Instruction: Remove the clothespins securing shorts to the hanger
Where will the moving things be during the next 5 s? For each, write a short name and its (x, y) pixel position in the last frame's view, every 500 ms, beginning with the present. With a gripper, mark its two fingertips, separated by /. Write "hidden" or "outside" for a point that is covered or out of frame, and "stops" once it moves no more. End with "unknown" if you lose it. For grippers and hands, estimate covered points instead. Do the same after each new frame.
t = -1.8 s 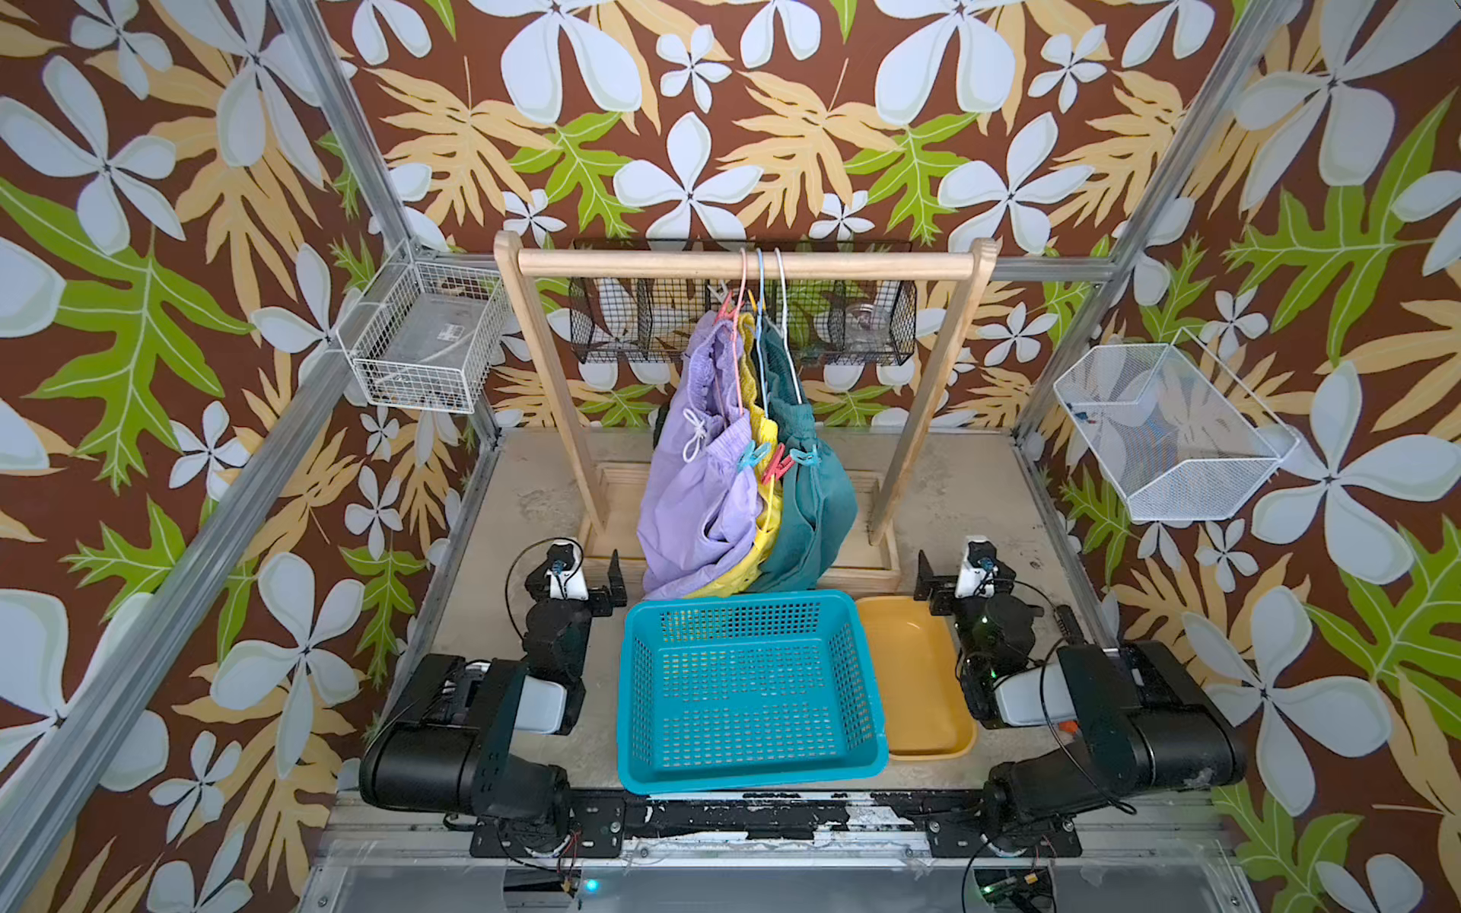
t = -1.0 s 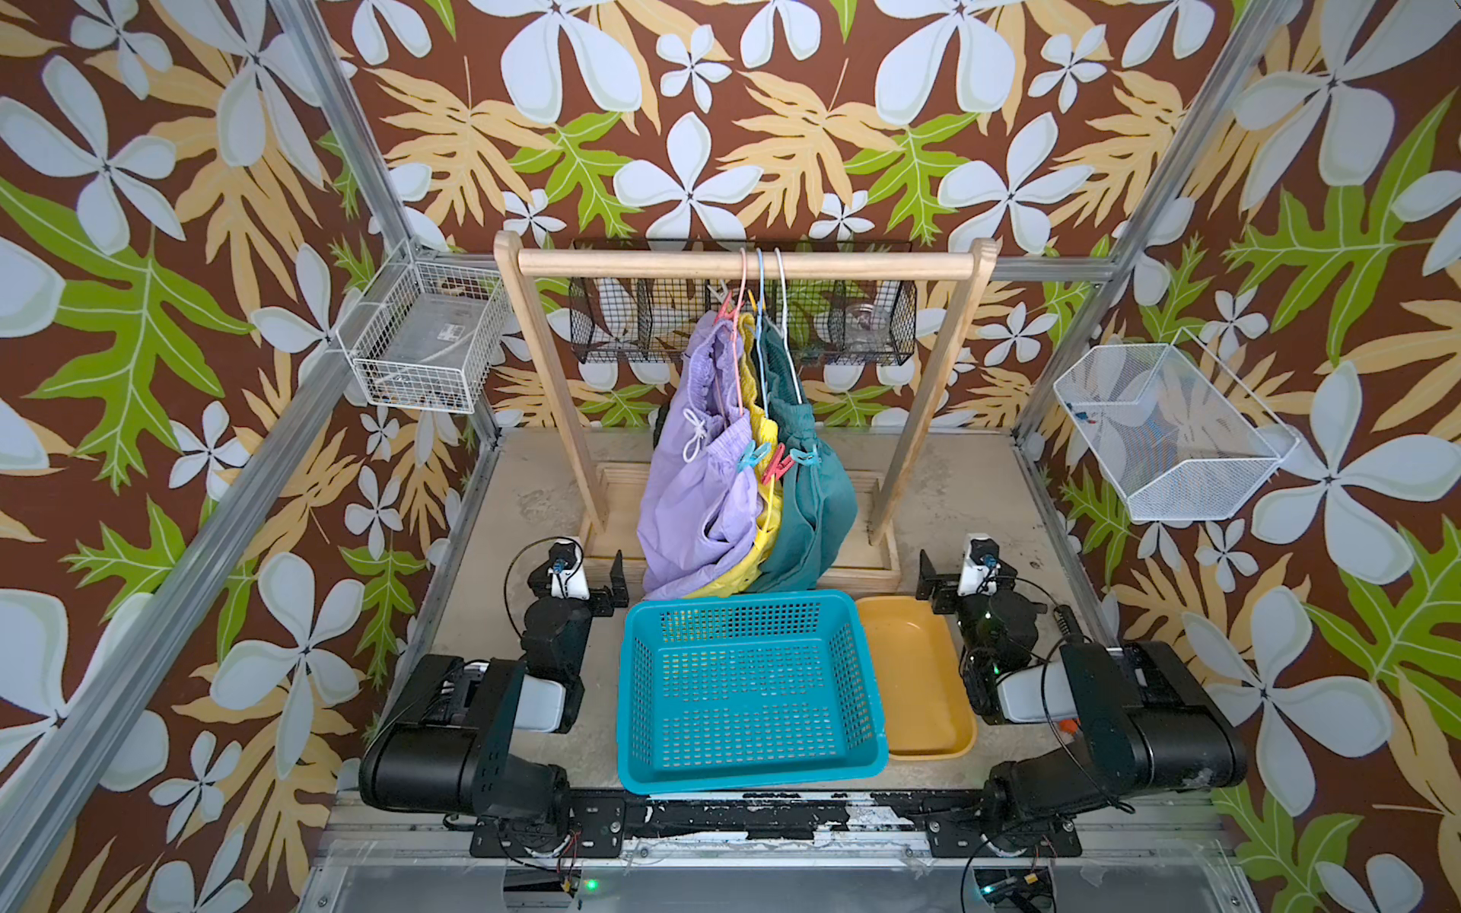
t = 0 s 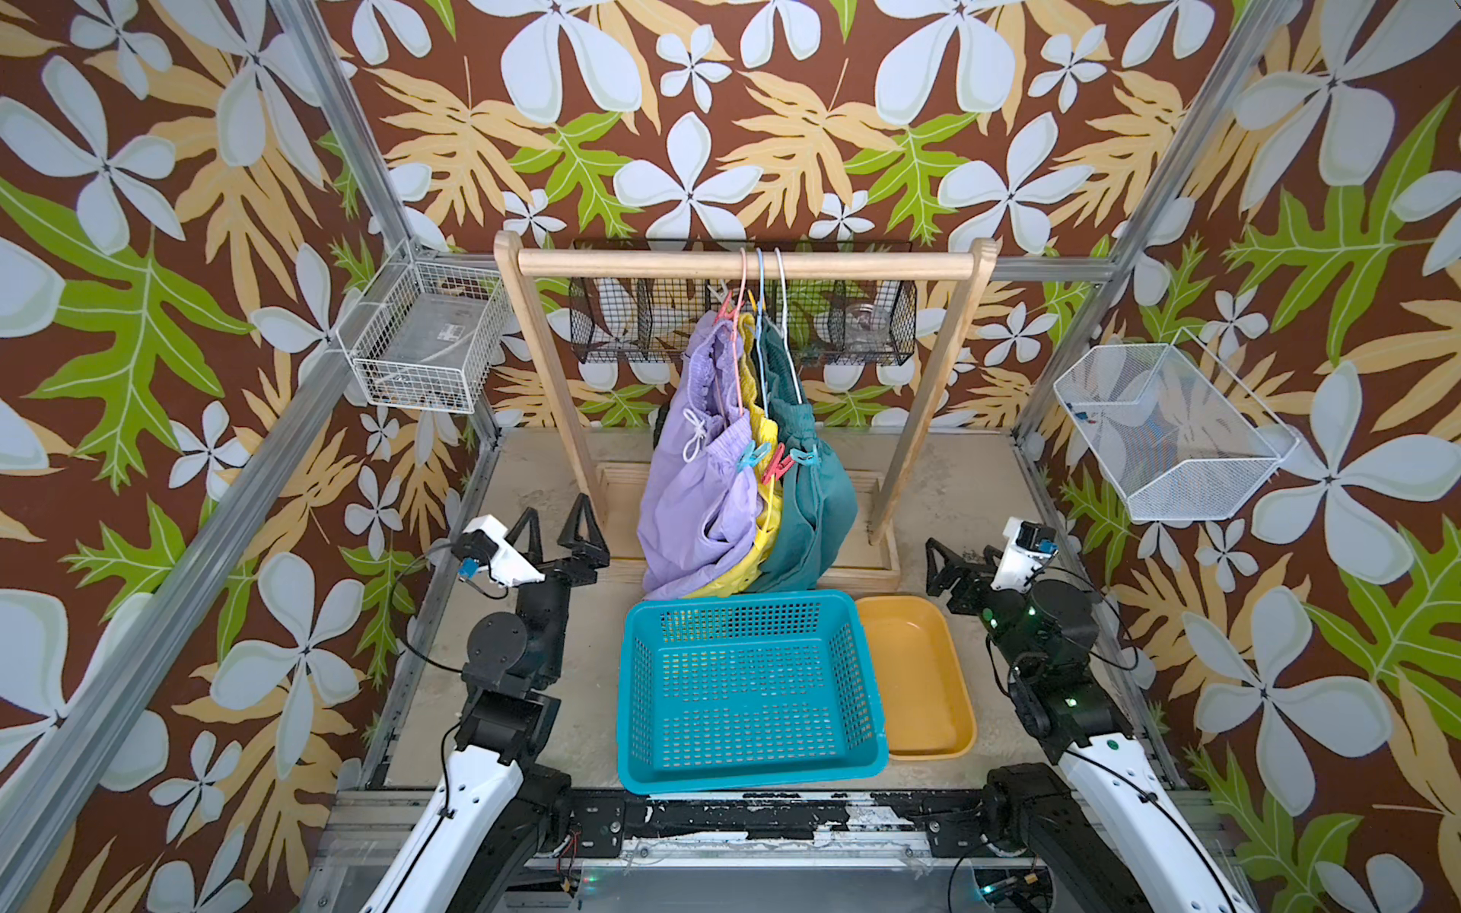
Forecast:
pink wire hanger: (740, 365) (740, 365) (740, 365) (740, 365) (740, 365) (740, 365) (740, 365) (740, 365) (721, 361) (704, 355) (704, 349)
turquoise clothespin: (751, 456) (751, 456) (751, 456) (751, 456) (751, 456) (751, 456) (751, 456) (751, 456) (716, 453) (680, 450) hidden
robot's left gripper: (531, 509)/(581, 497) (559, 490)/(612, 491) (616, 454)/(672, 468) (693, 509)/(751, 535) (711, 493)/(768, 512) (694, 467)/(746, 480) (669, 461)/(720, 471) (726, 462)/(777, 480) (665, 464)/(715, 475) (641, 456)/(683, 463) (683, 455)/(685, 456)
robot's right gripper: (931, 542)/(984, 549) (896, 558)/(944, 552) (888, 561)/(930, 552) (875, 562)/(918, 548) (878, 575)/(924, 561) (877, 581)/(922, 568) stops

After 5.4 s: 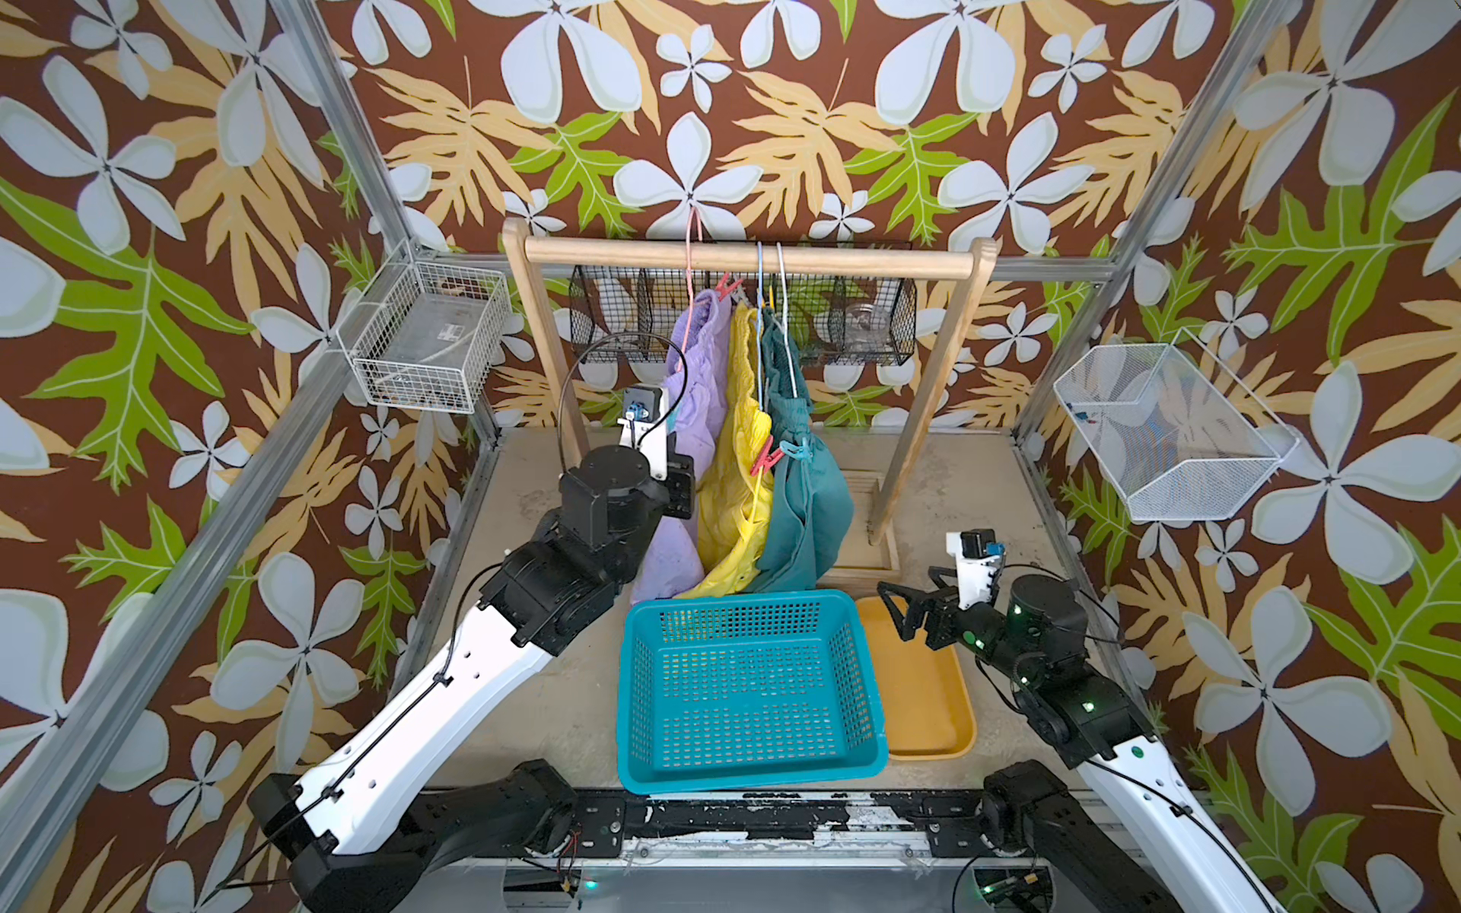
lavender shorts: (673, 456) (662, 454) (653, 450) (644, 478) (656, 513) (698, 556) (743, 564) (777, 564) (845, 573) (802, 553) (778, 593)
pink wire hanger: (687, 338) (657, 340) (648, 336) (640, 383) (638, 417) (648, 433) (755, 463) (822, 469) (871, 470) (803, 419) (781, 491)
red clothespin: (724, 285) (701, 299) (696, 288) (723, 312) (789, 333) (912, 348) (942, 402) (965, 426) (1016, 438) (918, 388) (904, 458)
turquoise clothespin: (667, 425) (632, 429) (623, 420) (562, 506) (493, 585) (414, 655) (552, 612) (644, 577) (701, 562) (668, 495) (635, 572)
robot's left gripper: (669, 435)/(673, 436) (634, 452)/(638, 453) (622, 442)/(626, 443) (582, 536)/(586, 538) (504, 561)/(508, 565) (470, 617)/(473, 625) (593, 584)/(596, 590) (660, 568)/(663, 574) (697, 550)/(699, 555) (670, 489)/(672, 492) (653, 584)/(654, 588)
robot's right gripper: (880, 586)/(928, 572) (884, 585)/(930, 568) (881, 586)/(925, 571) (885, 593)/(921, 564) (797, 641)/(831, 583) (741, 684)/(771, 634) (701, 677)/(734, 639) (701, 626)/(737, 599) (778, 628)/(816, 597) (777, 644)/(817, 617) (730, 683)/(765, 648)

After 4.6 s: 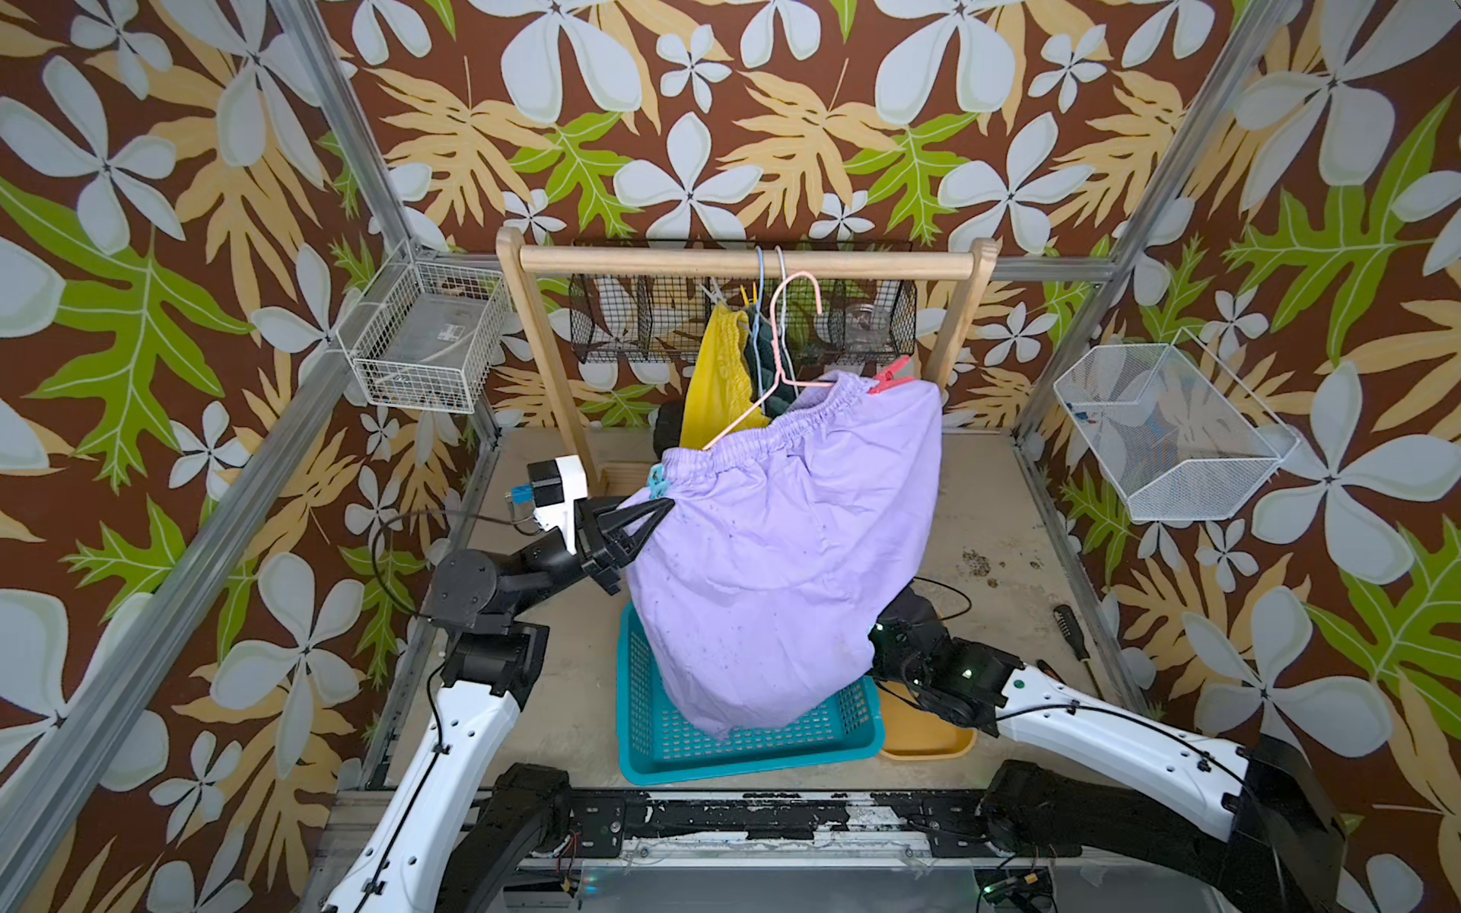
lavender shorts: (788, 548) (776, 605) (765, 591) (753, 560) (748, 554) (746, 564) (745, 576) (752, 590) (759, 589) stops
pink wire hanger: (783, 406) (781, 513) (758, 489) (730, 433) (724, 423) (732, 443) (740, 464) (732, 477) (740, 475) (753, 486) (753, 489)
red clothespin: (890, 374) (907, 479) (882, 453) (845, 395) (838, 386) (851, 410) (862, 434) (840, 439) (852, 438) (871, 458) (867, 463)
turquoise clothespin: (657, 479) (629, 595) (611, 571) (595, 512) (592, 500) (596, 520) (601, 542) (605, 556) stops
robot's left gripper: (667, 496)/(669, 498) (650, 600)/(651, 604) (644, 545)/(645, 548) (616, 505)/(616, 508) (607, 505)/(608, 508) (603, 507)/(603, 511) (625, 561)/(626, 564) (630, 580)/(630, 582) (629, 571)/(630, 573) (634, 577)/(634, 580) (636, 584)/(636, 587)
robot's right gripper: (770, 650)/(809, 622) (732, 684)/(768, 648) (812, 650)/(857, 623) (859, 615)/(908, 596) (844, 580)/(889, 555) (776, 602)/(802, 559) (740, 660)/(756, 612) (846, 642)/(879, 615) (903, 558)/(945, 558) (847, 629)/(845, 595) (783, 654)/(792, 623)

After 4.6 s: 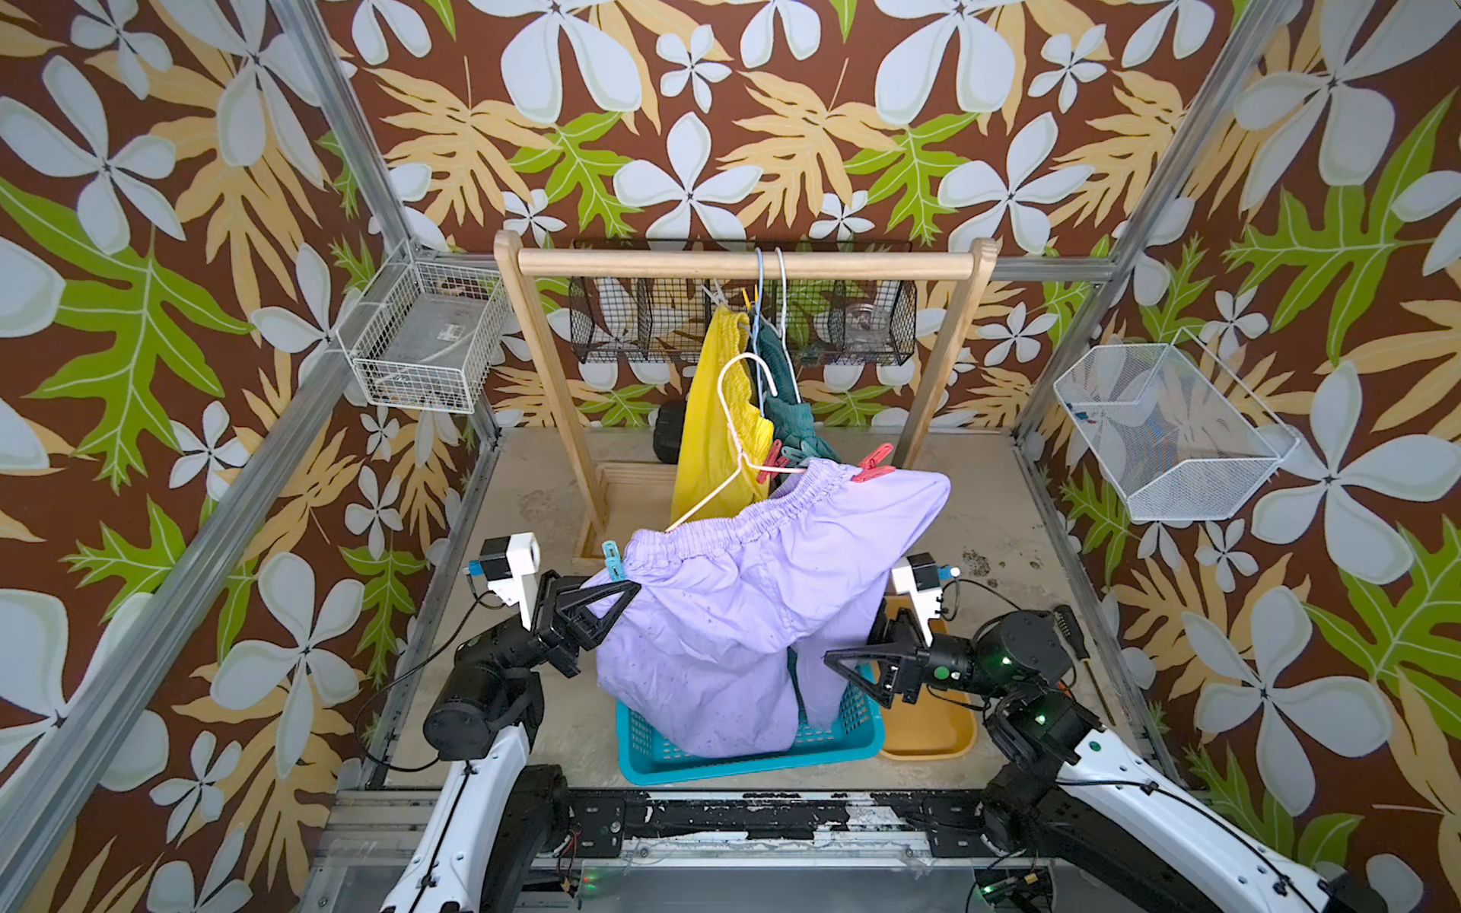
pink wire hanger: (756, 488) (752, 489) (748, 490) (753, 498) (759, 505) (761, 508) (763, 511) stops
red clothespin: (874, 463) (866, 462) (857, 461) (862, 472) (869, 482) (871, 487) (874, 491) (877, 496) (876, 498) (869, 494) (897, 467)
turquoise clothespin: (612, 559) (614, 560) (616, 561) (621, 568) (625, 574) (627, 577) stops
robot's right gripper: (826, 656)/(821, 618) (807, 635)/(822, 614) (856, 659)/(872, 643) (909, 591)/(940, 556) (897, 500)/(944, 443) (932, 525)/(937, 458) (920, 524)/(921, 456) (892, 512)/(892, 453) (873, 509)/(873, 473) (876, 487)/(876, 481) (910, 456)/(912, 450)

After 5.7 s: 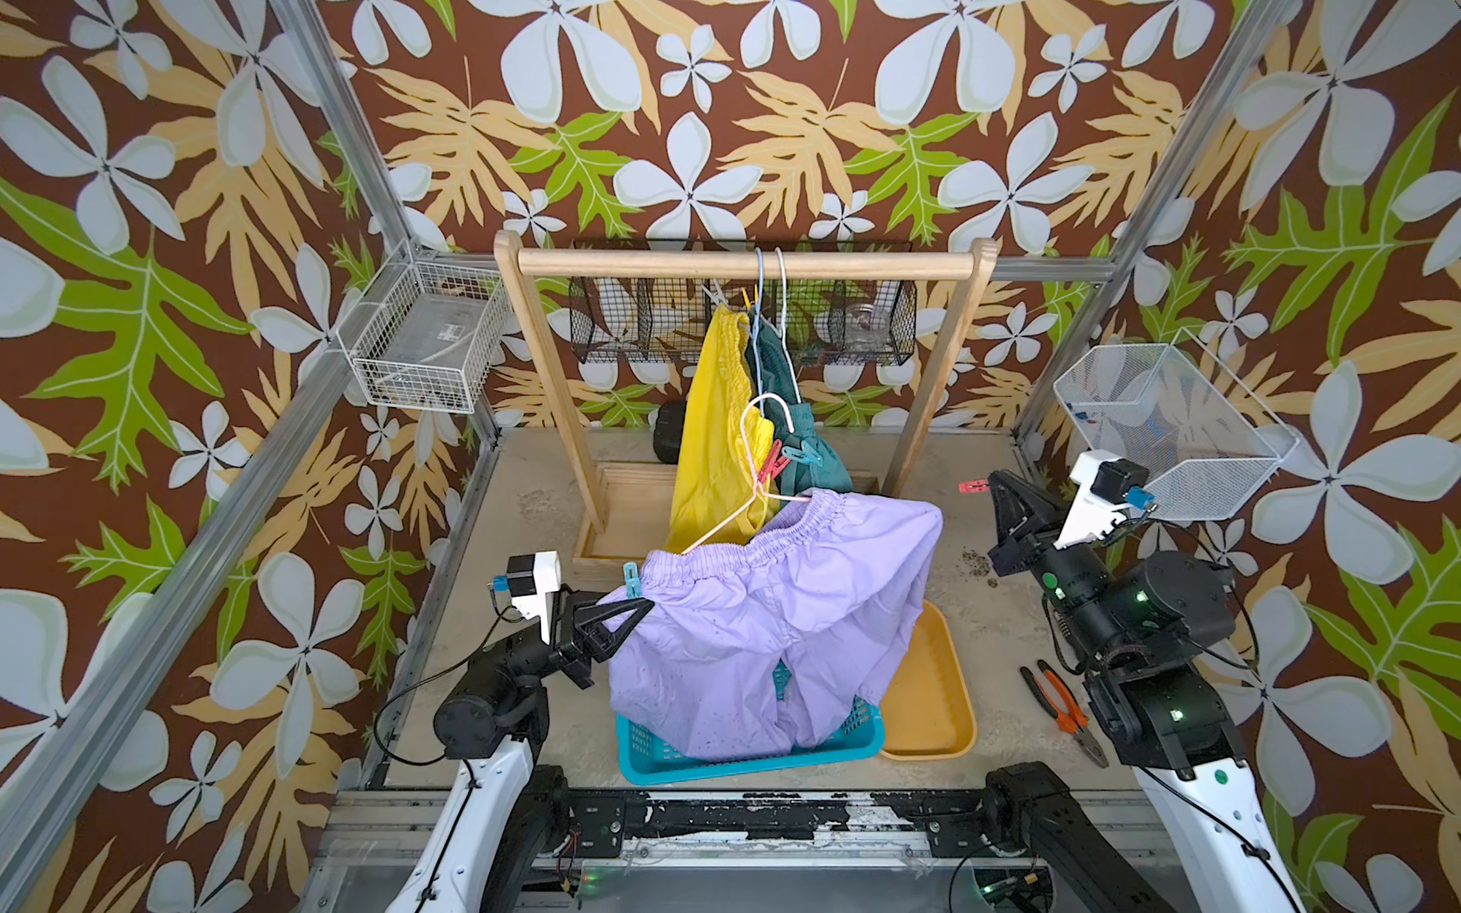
pink wire hanger: (769, 511) (769, 511) (768, 510) (767, 509) (767, 509) (771, 505) (775, 493) (771, 479) stops
red clothespin: (975, 486) (957, 580) (942, 604) (927, 627) (919, 643) stops
turquoise clothespin: (632, 577) (632, 577) (631, 576) (630, 575) (630, 575) (628, 574) (628, 565) (633, 547) (636, 544) stops
robot's left gripper: (649, 595)/(649, 598) (649, 595)/(649, 598) (649, 594)/(649, 598) (648, 593)/(649, 596) (649, 593)/(649, 596) (647, 592)/(647, 595) (644, 573)/(644, 577) (647, 564)/(648, 568) (651, 563)/(652, 566) (651, 551)/(652, 554) (650, 549)/(651, 552)
robot's right gripper: (994, 475)/(999, 474) (968, 567)/(973, 567) (937, 615)/(941, 616) (923, 626)/(932, 628) (917, 616)/(938, 620) (957, 553)/(978, 550) (977, 505)/(997, 486) (955, 480)/(973, 462) (806, 512)/(835, 482) (782, 463)/(828, 431) (778, 417)/(820, 392)

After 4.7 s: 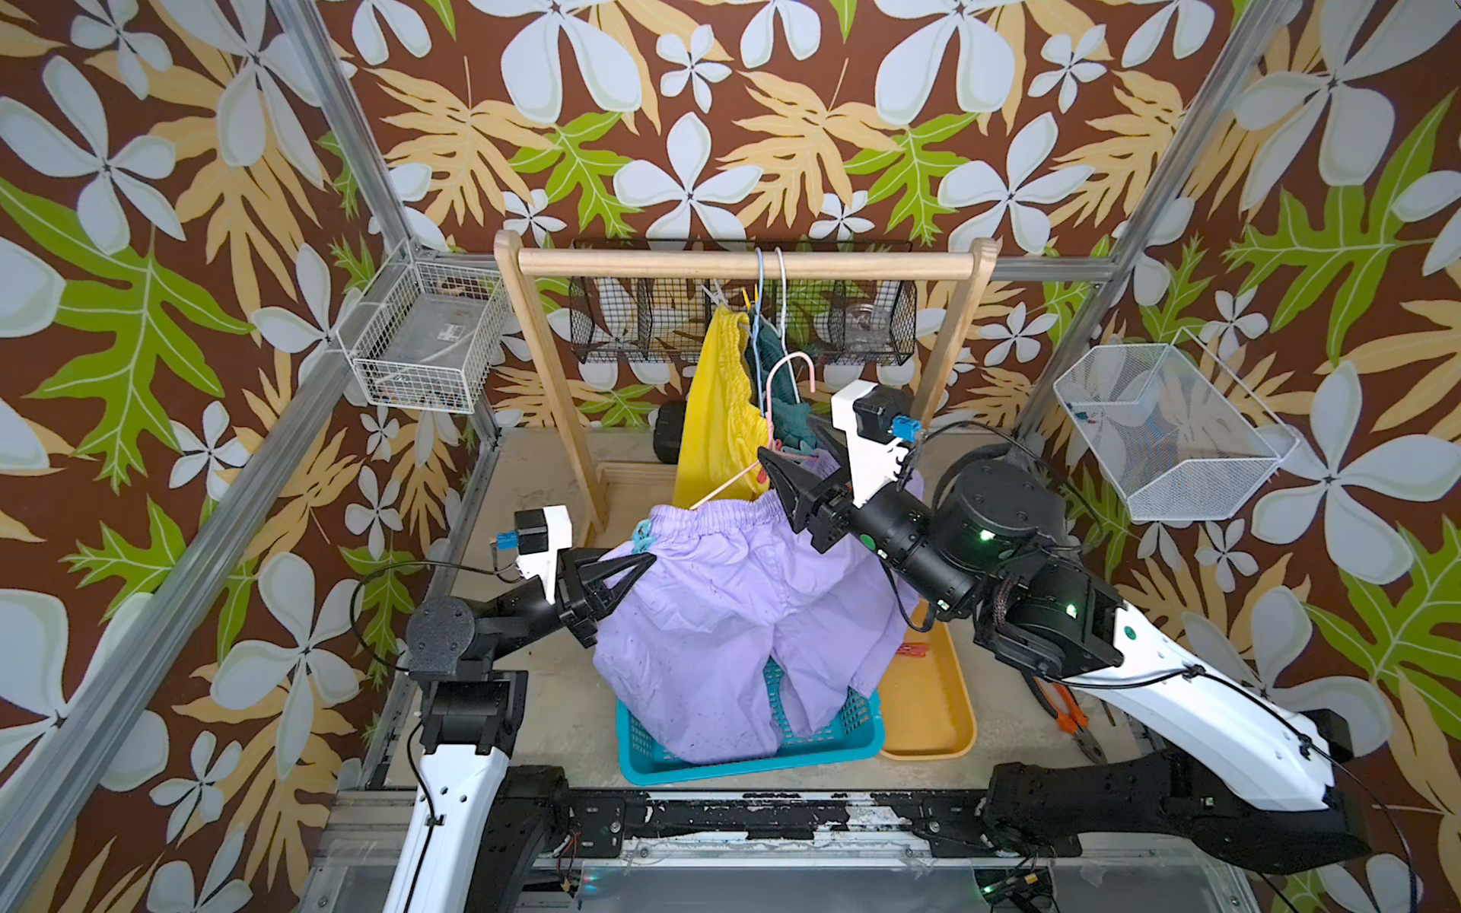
lavender shorts: (753, 612) (753, 612) (753, 614) (753, 616) (755, 623) (756, 628) (756, 628) (754, 630) (753, 630) (752, 632) (750, 648)
pink wire hanger: (769, 482) (769, 482) (769, 484) (772, 486) (772, 494) (772, 500) (770, 501) (764, 504) (764, 504) (764, 510) (757, 541)
turquoise clothespin: (642, 539) (642, 539) (642, 541) (642, 539) (647, 551) (651, 562) (649, 565) (645, 566) (646, 569) (639, 565) (628, 549)
robot's left gripper: (650, 549)/(651, 552) (651, 549)/(652, 552) (650, 551)/(652, 554) (646, 543)/(654, 558) (633, 522)/(662, 582) (626, 513)/(660, 571) (638, 522)/(663, 575) (650, 535)/(667, 576) (655, 546)/(658, 553) (647, 540)/(650, 546) (603, 506)/(608, 510)
robot's right gripper: (762, 450)/(807, 419) (762, 430)/(800, 403) (752, 429)/(778, 409) (757, 429)/(761, 426) (760, 443)/(764, 440) (756, 449)/(760, 445) (751, 452)/(754, 448) (746, 453)/(749, 449) (743, 456)/(747, 453) (742, 460)/(746, 457) (750, 479)/(753, 476)

